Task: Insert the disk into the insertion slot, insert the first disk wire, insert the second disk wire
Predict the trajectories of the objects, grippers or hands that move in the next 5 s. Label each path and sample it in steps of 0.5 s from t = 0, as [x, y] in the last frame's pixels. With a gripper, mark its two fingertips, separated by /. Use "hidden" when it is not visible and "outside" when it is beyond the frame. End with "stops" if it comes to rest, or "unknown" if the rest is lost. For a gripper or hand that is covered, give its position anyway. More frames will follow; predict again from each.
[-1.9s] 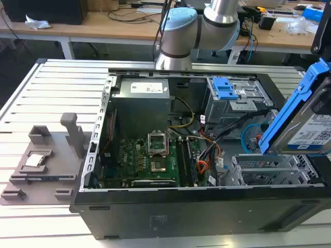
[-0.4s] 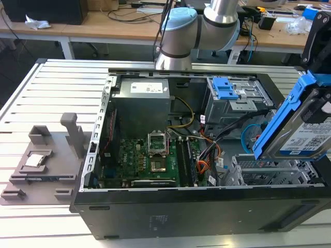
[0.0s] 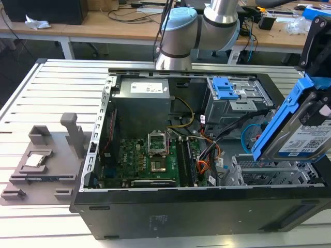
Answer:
hard disk in blue caddy: [309, 123] [308, 125] [307, 127] [306, 129] [304, 131] [303, 132] [302, 134] [301, 136] [300, 137] [297, 135] [293, 131]
gripper: [298, 105]/[308, 120] [296, 107]/[306, 122] [295, 110]/[304, 125] [294, 111]/[303, 126] [292, 114]/[301, 129] [290, 116]/[299, 131] [289, 118]/[298, 132] [287, 120]/[295, 135] [286, 122]/[294, 137] [281, 119]/[289, 134] [277, 115]/[285, 128]

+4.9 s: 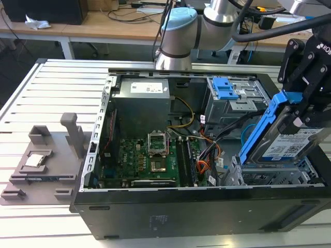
hard disk in blue caddy: [293, 131] [292, 132] [290, 134] [288, 136] [286, 139] [284, 142] [282, 144] [280, 146] [278, 148] [278, 149] [263, 168]
gripper: [278, 115]/[285, 129] [276, 116]/[283, 129] [274, 118]/[281, 132] [273, 120]/[280, 134] [271, 124]/[277, 137] [269, 126]/[276, 140] [268, 129]/[274, 142] [266, 132]/[272, 146] [265, 133]/[271, 147] stops

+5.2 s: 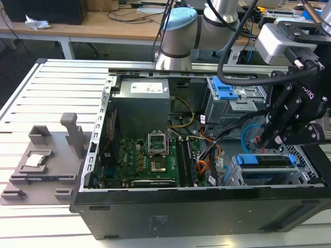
gripper: [265, 135]/[270, 146] [267, 140]/[268, 140] [268, 140]/[268, 140] [277, 140]/[277, 140] [280, 141]/[280, 141] [279, 143]/[279, 143] [278, 145]/[278, 145] [278, 145]/[278, 145] [278, 145]/[278, 145] [278, 145]/[278, 145] [275, 140]/[280, 150]

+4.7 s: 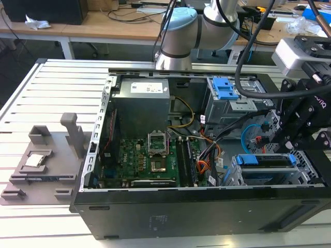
gripper: [276, 142]/[279, 149] [275, 140]/[280, 150] [269, 128]/[273, 137] [267, 128]/[272, 137] [266, 130]/[270, 139] [265, 132]/[269, 140] [264, 133]/[268, 142] [266, 136]/[267, 138] [266, 136]/[267, 138] [266, 137]/[268, 139] [268, 140]/[269, 143]

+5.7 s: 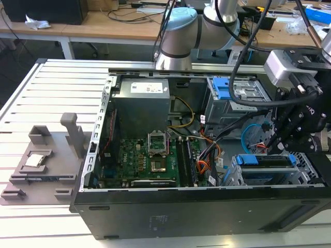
multicolored power wire with black connector: [267, 149] [269, 153] [270, 156] [274, 162] [275, 161] [272, 157] [270, 152] stops
gripper: [272, 148]/[273, 150] [275, 154]/[276, 157] [277, 158]/[278, 161] [280, 164]/[281, 167] [282, 165]/[284, 168] [279, 158]/[280, 161] [276, 151]/[277, 154] [276, 151]/[277, 154] [276, 153]/[277, 156] stops

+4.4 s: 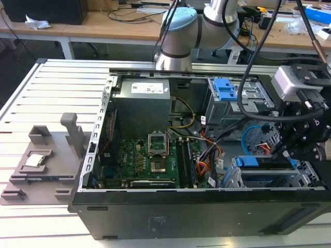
gripper: [277, 154]/[278, 157] [277, 155]/[279, 158] [276, 153]/[279, 161] [283, 142]/[288, 151] [293, 132]/[293, 132] [293, 131]/[293, 131] [293, 131]/[293, 131] [293, 131]/[293, 131] [291, 126]/[296, 136] [290, 127]/[297, 137] [286, 120]/[292, 129]

